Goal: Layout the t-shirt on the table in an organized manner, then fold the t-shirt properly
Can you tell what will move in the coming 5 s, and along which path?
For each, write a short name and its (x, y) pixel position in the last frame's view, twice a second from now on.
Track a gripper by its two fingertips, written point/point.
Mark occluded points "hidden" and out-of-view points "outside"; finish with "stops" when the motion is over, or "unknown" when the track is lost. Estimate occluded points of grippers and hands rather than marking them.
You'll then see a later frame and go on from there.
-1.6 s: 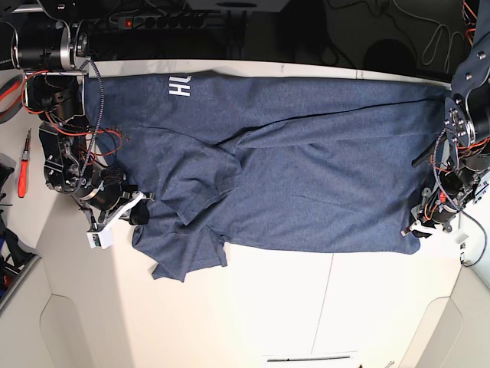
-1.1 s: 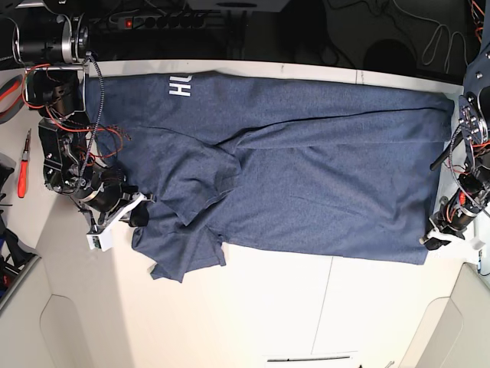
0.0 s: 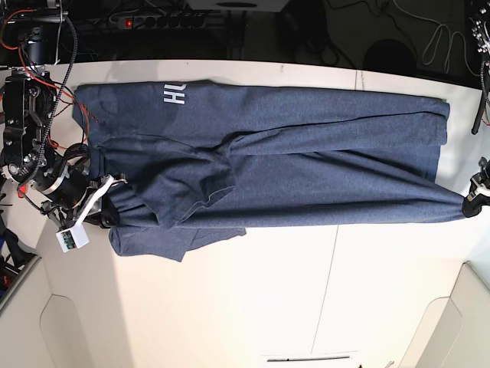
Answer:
navy blue t-shirt: (253, 159) (250, 148) (248, 141) (246, 139) (245, 138) (245, 138) (244, 139) (244, 139) (255, 130) stops
robot's left gripper: (469, 215)/(468, 216) (465, 184)/(464, 184) (450, 164)/(450, 165) (445, 154)/(439, 159) (456, 178)/(454, 184) (457, 184)/(455, 190) (457, 184)/(455, 190) (458, 185)/(455, 190) (458, 186)/(456, 191) (458, 186)/(456, 191) (479, 150)/(477, 161)
robot's right gripper: (113, 225)/(112, 225) (119, 187)/(118, 188) (108, 159)/(107, 159) (111, 147)/(101, 150) (100, 158)/(81, 164) (117, 233)/(99, 236) (181, 226)/(160, 229) (156, 254)/(155, 254) (226, 132)/(225, 132) (255, 108)/(236, 122) (209, 150)/(188, 160)

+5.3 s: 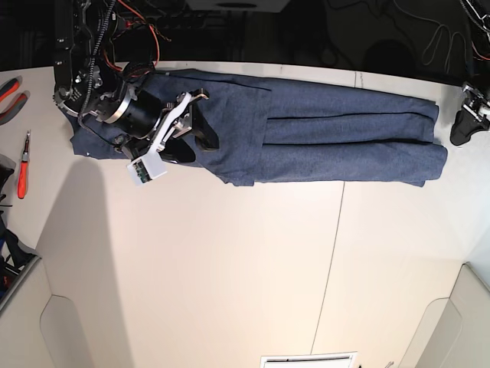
navy blue t-shirt: (254, 129) (254, 129) (254, 129) (253, 129) (232, 129) (209, 126) (203, 125) stops
robot's left gripper: (460, 129)/(455, 141) (448, 133)/(437, 143) (428, 143)/(419, 154) (429, 161)/(428, 162) (382, 167)/(381, 167) (272, 154)/(271, 154) (262, 144)/(250, 141) (255, 161)/(247, 158) (255, 168)/(246, 165) (255, 168)/(246, 165) (300, 181)/(298, 181)
robot's right gripper: (214, 149)/(194, 159) (214, 148)/(194, 158) (214, 148)/(194, 158) (191, 171)/(169, 180) (103, 205)/(81, 206) (83, 203)/(62, 202) (83, 203)/(62, 202) (60, 192)/(36, 192) (66, 136)/(50, 127) (93, 137)/(77, 130) (85, 135)/(84, 134)

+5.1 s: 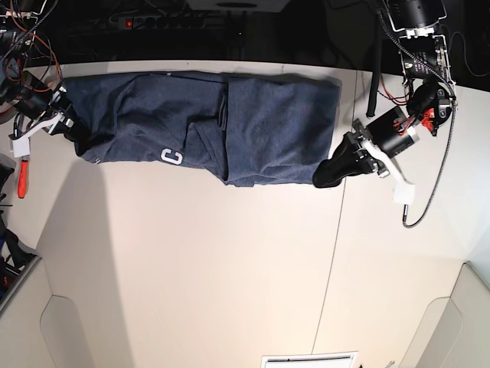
navy blue t-shirt: (205, 127) (234, 135) (254, 143) (245, 149) (245, 149) (245, 149) (245, 149) (250, 146) (255, 143) (258, 141) (260, 138)
robot's left gripper: (322, 178)/(322, 178) (324, 122)/(323, 122) (308, 119)/(307, 119) (308, 132)/(308, 132) (308, 134)/(307, 134) (308, 134)/(307, 134) (308, 134)/(307, 134) (308, 134)/(307, 134) (308, 133)/(307, 133) (308, 145)/(307, 145) (325, 191)/(325, 191)
robot's right gripper: (81, 142)/(80, 142) (176, 187)/(175, 187) (295, 160)/(294, 161) (340, 135)/(319, 150) (319, 182)/(293, 202) (283, 166)/(251, 187) (267, 163)/(235, 183) (252, 152)/(250, 153) (275, 150)/(272, 152) (285, 131)/(282, 133) (285, 117)/(282, 118)

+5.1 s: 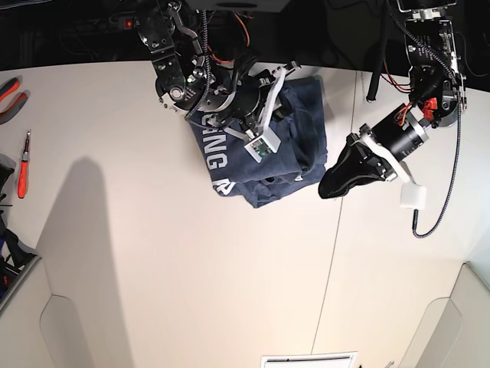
navy blue t-shirt: (260, 138) (264, 138) (267, 141) (271, 150) (271, 153) (269, 156) (262, 163) (261, 163) (263, 162) (274, 152) (287, 153)
robot's left gripper: (325, 191)/(325, 191) (278, 165)/(277, 165) (284, 157)/(283, 157) (285, 164)/(284, 164) (286, 159)/(285, 159) (285, 159)/(284, 159) (284, 159)/(284, 159) (297, 193)/(296, 193) (274, 143)/(273, 142) (301, 163)/(300, 163) (310, 209)/(309, 208)
robot's right gripper: (285, 116)/(282, 117) (292, 116)/(289, 118) (295, 118)/(293, 120) (299, 151)/(290, 157) (256, 214)/(255, 214) (234, 200)/(234, 200) (218, 222)/(217, 222) (217, 258)/(217, 258) (226, 246)/(225, 246) (233, 193)/(232, 193) (246, 154)/(245, 154)

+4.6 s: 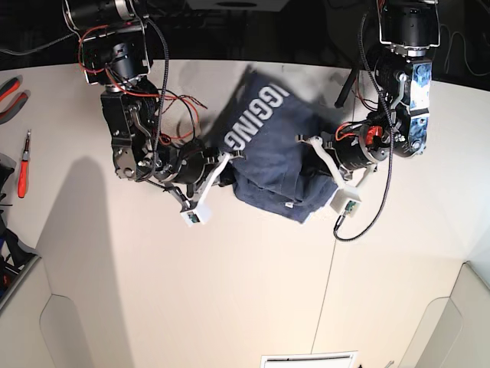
navy blue t-shirt: (277, 149) (289, 154) (301, 158) (238, 183) (156, 212) (128, 168) (94, 160) stops
robot's left gripper: (304, 173)/(303, 173) (311, 214)/(310, 213) (382, 269)/(381, 269) (381, 230)/(380, 230) (380, 228)/(379, 228) (380, 228)/(379, 229) (378, 224)/(377, 224) (368, 247)/(367, 247) (444, 138)/(443, 138) outside outside
robot's right gripper: (233, 180)/(233, 180) (246, 153)/(246, 153) (292, 210)/(292, 210) (280, 178)/(280, 178) (152, 194)/(152, 194) (131, 159)/(130, 159) (97, 155)/(96, 155) (104, 237)/(103, 237) (107, 104)/(106, 104) outside (106, 12)/(106, 12)

